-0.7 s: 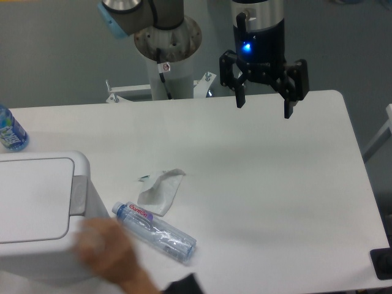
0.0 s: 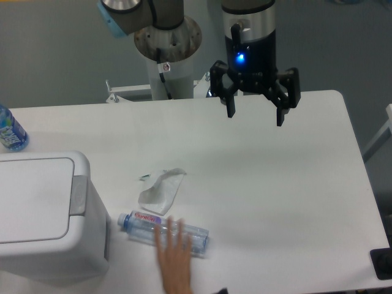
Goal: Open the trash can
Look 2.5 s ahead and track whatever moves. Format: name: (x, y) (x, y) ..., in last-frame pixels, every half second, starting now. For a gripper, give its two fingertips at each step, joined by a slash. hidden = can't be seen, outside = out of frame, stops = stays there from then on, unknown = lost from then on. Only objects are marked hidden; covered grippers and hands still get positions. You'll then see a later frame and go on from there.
gripper: (277, 122)/(232, 115) (253, 145)/(206, 142) (179, 181)/(129, 182) (138, 195)/(88, 191) (129, 200)/(80, 195) (130, 202)/(81, 197)

